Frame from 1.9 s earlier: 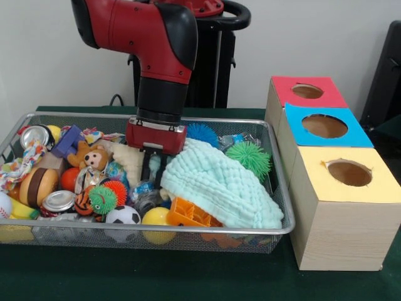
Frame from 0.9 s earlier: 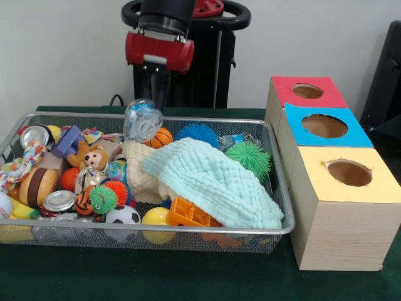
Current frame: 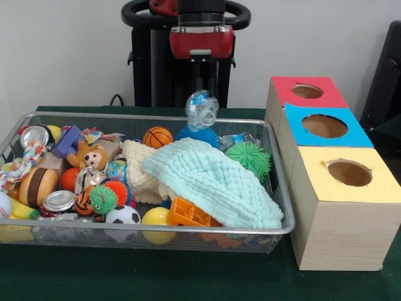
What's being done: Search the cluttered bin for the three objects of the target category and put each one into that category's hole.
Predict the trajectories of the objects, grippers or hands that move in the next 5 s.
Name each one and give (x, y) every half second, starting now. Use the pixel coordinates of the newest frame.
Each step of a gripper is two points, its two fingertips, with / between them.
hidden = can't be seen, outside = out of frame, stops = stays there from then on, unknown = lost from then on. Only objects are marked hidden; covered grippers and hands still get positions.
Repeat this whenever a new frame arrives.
crushed clear plastic bottle: (202, 110) (237, 97) (261, 74) (291, 68) (309, 71) (308, 75) (303, 75) (303, 71) (307, 77) (305, 88) (308, 90)
gripper: (205, 97)/(200, 97) (243, 80)/(238, 80) (265, 58)/(260, 59) (286, 52)/(281, 52) (309, 55)/(305, 56) (307, 61)/(302, 62) (301, 61)/(297, 62) (302, 57)/(297, 57) (305, 63)/(301, 63) (304, 76)/(299, 76) (307, 79)/(303, 80)

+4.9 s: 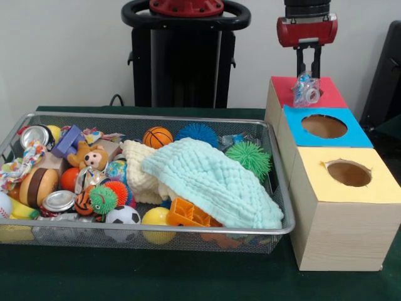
crushed clear plastic bottle: (306, 90) (312, 93) (313, 95) (313, 95) (315, 98) (328, 107) (335, 112) (338, 114) (337, 115) (336, 116) (336, 112)
gripper: (307, 79)/(302, 79) (310, 83)/(306, 83) (311, 84)/(306, 85) (311, 84)/(306, 85) (313, 85)/(308, 86) (323, 93)/(319, 94) (329, 97)/(324, 98) (332, 99)/(328, 99) (332, 100)/(327, 101) (330, 103)/(325, 104) (330, 99)/(325, 99)

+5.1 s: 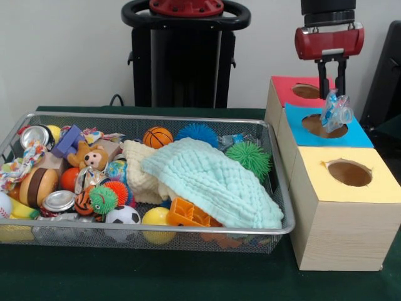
crushed clear plastic bottle: (336, 111) (341, 105) (346, 105) (339, 110) (333, 111) (330, 111) (327, 111) (327, 111) hidden hidden hidden
gripper: (330, 97)/(325, 98) (335, 91)/(330, 92) (340, 90)/(335, 91) (334, 97)/(329, 97) (325, 99)/(320, 100) (322, 102)/(318, 102) (319, 102)/(314, 102) (319, 102)/(314, 102) (321, 99)/(300, 101) (317, 98)/(296, 100) (310, 92)/(290, 92)

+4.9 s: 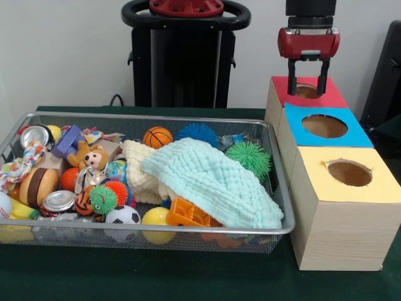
gripper: (313, 93)/(292, 93) (278, 87)/(256, 85) (254, 87)/(232, 84) (253, 95)/(232, 92) (251, 98)/(231, 95) (241, 103)/(222, 100) (232, 108)/(214, 105) (236, 107)/(218, 105) (240, 103)/(221, 100) (239, 108)/(221, 106) (238, 114)/(219, 112)

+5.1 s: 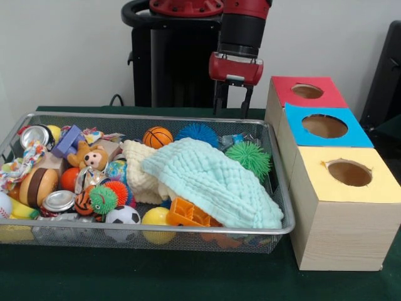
gripper: (237, 115)/(217, 112) (235, 117)/(215, 114) (239, 116)/(220, 114) (254, 119)/(235, 117) (250, 122)/(231, 120) (236, 129)/(217, 126) (239, 128)/(221, 126) (243, 128)/(224, 126) (246, 127)/(227, 125) (249, 127)/(231, 124) (250, 127)/(231, 124)

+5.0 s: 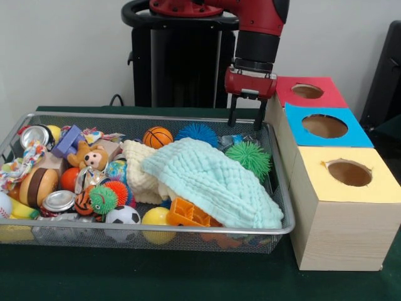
gripper: (250, 127)/(231, 124) (244, 128)/(225, 125) (242, 134)/(223, 131) (242, 135)/(223, 132) (243, 138)/(224, 135) (244, 139)/(225, 136) (243, 140)/(224, 136) (243, 140)/(224, 136) (245, 140)/(226, 136) (238, 138)/(234, 137) (234, 136)/(234, 136)

